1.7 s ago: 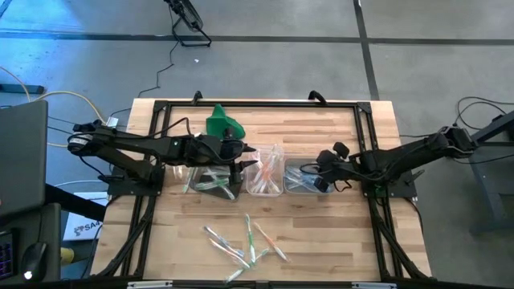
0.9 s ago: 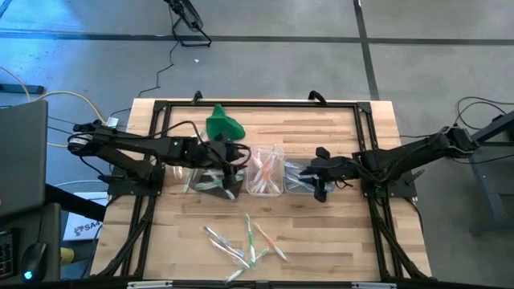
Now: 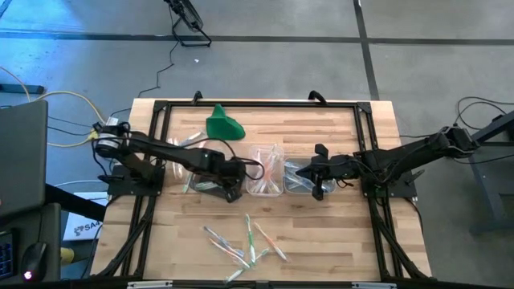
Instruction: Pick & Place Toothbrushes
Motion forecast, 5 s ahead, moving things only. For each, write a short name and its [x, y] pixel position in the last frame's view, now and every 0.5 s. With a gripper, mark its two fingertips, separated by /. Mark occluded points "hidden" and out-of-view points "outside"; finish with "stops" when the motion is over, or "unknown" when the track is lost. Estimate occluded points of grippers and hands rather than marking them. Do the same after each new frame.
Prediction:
dark plastic container: [216, 181] [219, 179] [223, 175] [225, 171] stops
robot's left gripper: [235, 183]/[235, 183] [245, 176]/[245, 176] [249, 167]/[249, 167] [250, 161]/[250, 161] [247, 161]/[247, 161] [216, 163]/[216, 163] [186, 144]/[186, 144] [172, 147]/[172, 147] [175, 143]/[175, 143] [170, 140]/[170, 140] [172, 137]/[178, 138]

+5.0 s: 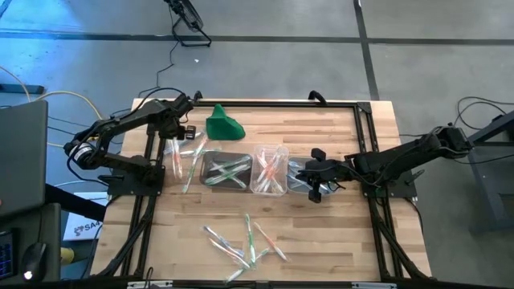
robot's left gripper: [172, 137]/[178, 138] [173, 143]/[180, 143] [170, 149]/[177, 150] [176, 144]/[182, 145] [175, 146]/[178, 146] [174, 144]/[177, 145] [174, 145]/[177, 145] [174, 144]/[177, 144] [174, 143]/[177, 144] [173, 149]/[176, 150] [177, 149]/[177, 149]

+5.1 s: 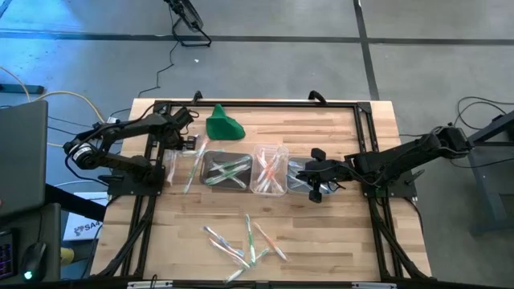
wrapped orange toothbrush: [173, 165] [195, 161] [218, 157] [242, 156] [268, 160] [269, 166] stops
robot's left gripper: [177, 148]/[177, 148] [187, 128]/[188, 128] [232, 118]/[233, 118] [259, 127]/[259, 128] [277, 138]/[278, 138] [273, 146]/[273, 147] [269, 148]/[271, 149] [266, 144]/[272, 148] [256, 138]/[259, 142] [242, 156]/[244, 159] [240, 189]/[241, 193]

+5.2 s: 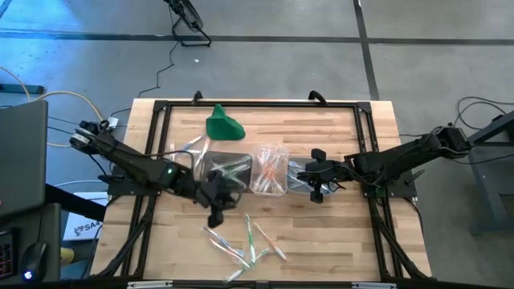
wrapped blue toothbrush: [223, 241] [223, 241] [223, 241] [223, 241] [223, 241] [223, 241] [223, 235] [220, 223] [223, 200] [230, 173] [244, 144]
robot's left gripper: [236, 203]/[236, 207] [228, 218]/[227, 223] [228, 216]/[227, 221] [220, 226]/[218, 231] [218, 231]/[216, 236] [216, 233]/[214, 237] [214, 231]/[213, 233] [206, 220]/[206, 220] [213, 201]/[213, 202] [224, 173]/[224, 174] [243, 148]/[243, 148]

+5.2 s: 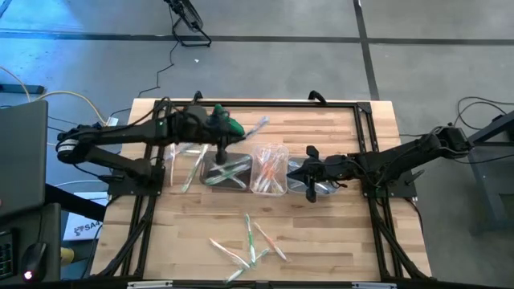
wrapped blue toothbrush: [250, 133] [263, 135] [271, 146] [272, 148] [272, 150] [272, 151] [271, 156] stops
robot's left gripper: [245, 137]/[245, 138] [257, 141]/[257, 142] [265, 151]/[265, 152] [266, 156]/[266, 157] [266, 156]/[266, 157] [266, 156]/[266, 157] [264, 166]/[263, 166] [265, 162]/[265, 162] stops
robot's right gripper: [287, 175]/[287, 175] [284, 166]/[284, 166] [284, 167]/[284, 167] [284, 167]/[284, 167] [284, 167]/[284, 167] [284, 167]/[284, 165] [283, 169]/[284, 162] [283, 167]/[284, 160] [282, 155]/[283, 149] [270, 157]/[271, 151] [276, 161]/[277, 155]

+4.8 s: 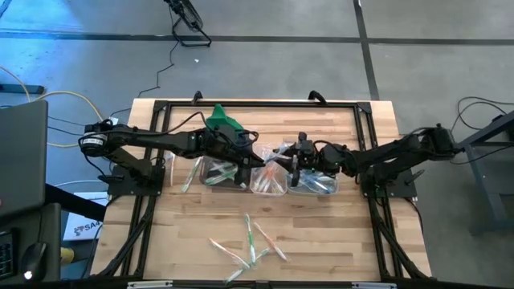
robot's left gripper: [265, 162]/[265, 163] [265, 162]/[265, 162] [265, 162]/[265, 163] [265, 162]/[265, 163] [265, 161]/[265, 162] [265, 161]/[265, 162] [265, 161]/[265, 162] [265, 161]/[265, 162] [266, 160]/[266, 163] [266, 155]/[267, 162] [263, 152]/[263, 160]
robot's right gripper: [271, 159]/[273, 153] [283, 170]/[283, 163] [272, 170]/[274, 158] [271, 160]/[273, 145] [272, 157]/[274, 142] [272, 154]/[273, 145] [273, 151]/[273, 148] stops

